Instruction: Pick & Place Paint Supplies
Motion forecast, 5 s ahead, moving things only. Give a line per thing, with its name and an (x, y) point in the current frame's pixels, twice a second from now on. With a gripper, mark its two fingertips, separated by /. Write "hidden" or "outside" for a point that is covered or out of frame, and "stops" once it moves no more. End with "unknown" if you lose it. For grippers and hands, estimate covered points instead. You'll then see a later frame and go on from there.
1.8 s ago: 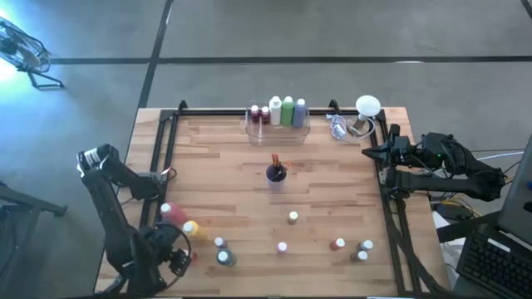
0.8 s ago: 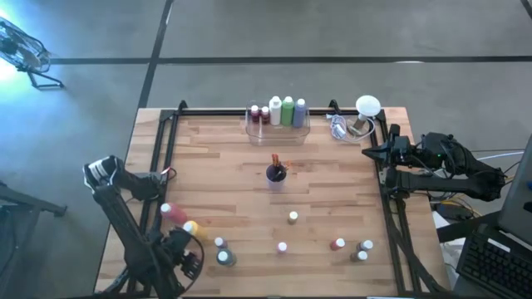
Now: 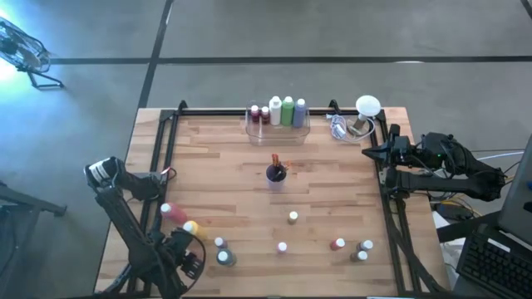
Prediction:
small red paint bottle: hidden hidden (185, 275) (194, 260) (213, 212) (232, 165) (249, 126) (255, 118) stops
robot's left gripper: (179, 256)/(189, 264) (181, 258)/(187, 263) (178, 262)/(183, 267) (185, 260)/(188, 266) (201, 213)/(203, 220) (227, 150)/(231, 157) (243, 119)/(246, 124) (254, 111)/(257, 116) stops

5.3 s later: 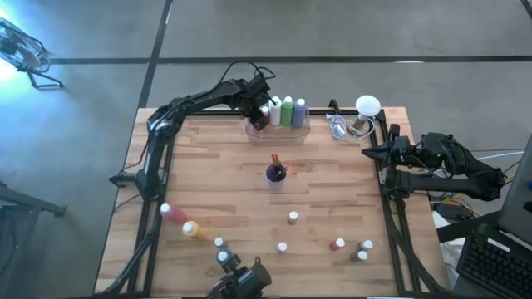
robot's left gripper: (256, 111)/(260, 117) (255, 108)/(260, 115) (247, 95)/(253, 103) (259, 101)/(265, 110) (273, 128)/(276, 139) (288, 159)/(288, 171) (292, 180)/(292, 192) (294, 198)/(293, 209) (295, 206)/(294, 218) (296, 210)/(295, 221) (298, 213)/(296, 224)

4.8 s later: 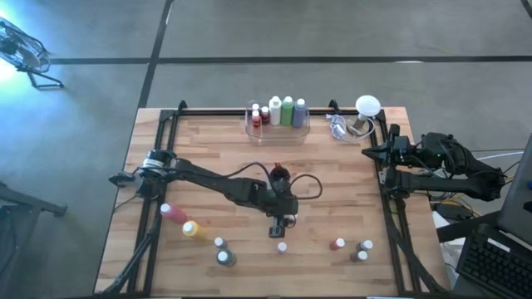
cup of paintbrushes: (279, 178) (284, 179) (283, 169) (287, 160) stops
small ochre paint bottle: (290, 218) (290, 218) (293, 181) hidden (293, 178) (291, 184) (292, 184) (296, 186) (298, 186) (296, 191) (295, 197)
robot's left gripper: (298, 213)/(296, 224) (298, 213)/(296, 223) (292, 184)/(293, 192) (290, 176)/(291, 184) (286, 190)/(286, 198) (286, 187)/(291, 196) (286, 186)/(294, 197) (292, 187)/(301, 199) (295, 185)/(304, 196) (297, 187)/(305, 197) (299, 193)/(304, 199)

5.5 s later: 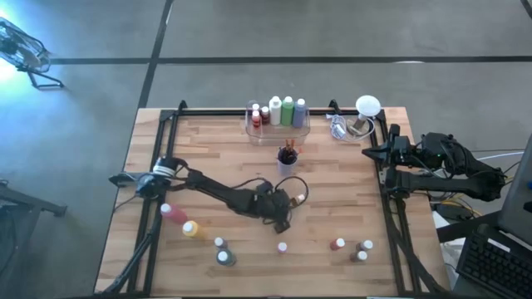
small ochre paint bottle: (294, 202) (276, 215) (269, 222) (269, 229) (281, 240) stops
robot's left gripper: (286, 210)/(289, 217) (264, 226)/(266, 234) (256, 232)/(258, 240) (259, 231)/(261, 242) (277, 221)/(277, 233) (284, 215)/(283, 227) (292, 222)/(290, 234) (291, 232)/(288, 244) (253, 202)/(255, 215) (248, 193)/(250, 206) (235, 192)/(236, 207)
robot's right gripper: (361, 153)/(361, 152) (361, 152)/(361, 152) (361, 152)/(361, 152) (361, 152)/(361, 152) (361, 153)/(361, 152) (361, 152)/(361, 152) (361, 152)/(361, 152) (361, 152)/(361, 152) (361, 153)/(361, 152) (361, 152)/(361, 152) (359, 170)/(359, 170)

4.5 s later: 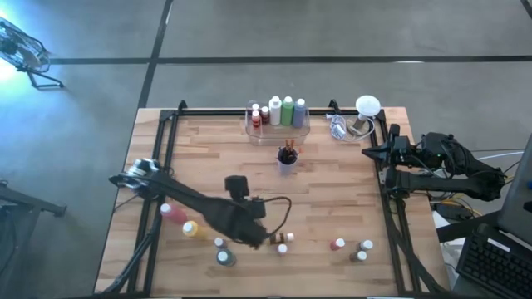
robot's left gripper: (248, 193)/(250, 206) (235, 192)/(236, 207) (212, 180)/(211, 194) (207, 176)/(206, 190) (210, 181)/(210, 194) stops
robot's right gripper: (361, 152)/(361, 152) (359, 170)/(359, 170) (321, 190)/(321, 190) (319, 218)/(319, 218) (307, 235)/(305, 225) (298, 243)/(296, 232) (293, 244)/(291, 232) (292, 245)/(290, 233) (289, 248)/(286, 236) (287, 244)/(285, 235) (288, 237)/(287, 231)

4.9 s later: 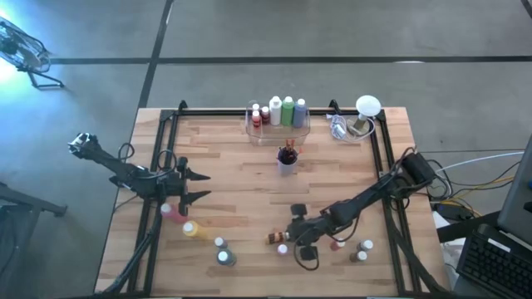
small ochre paint bottle: (278, 238) (287, 223) (291, 213) (285, 211) (280, 214) (277, 216) (277, 217) (277, 217) (278, 217) (281, 204) (285, 189)
robot's left gripper: (210, 181)/(210, 194) (210, 181)/(209, 194) (208, 177)/(206, 188) (229, 192)/(225, 201) (253, 199)/(251, 206) (267, 209)/(266, 216) (272, 216)/(271, 222) (272, 219)/(271, 225) (271, 222)/(270, 225) (270, 215)/(268, 220) (288, 186)/(288, 193)
robot's right gripper: (287, 240)/(286, 234) (295, 225)/(294, 219) (306, 209)/(305, 203) (299, 206)/(299, 202) (292, 211)/(291, 209) (290, 212)/(288, 210) (290, 213)/(288, 211) (288, 213)/(287, 211) (288, 211)/(286, 207) (309, 213)/(309, 202) (315, 214)/(316, 202)

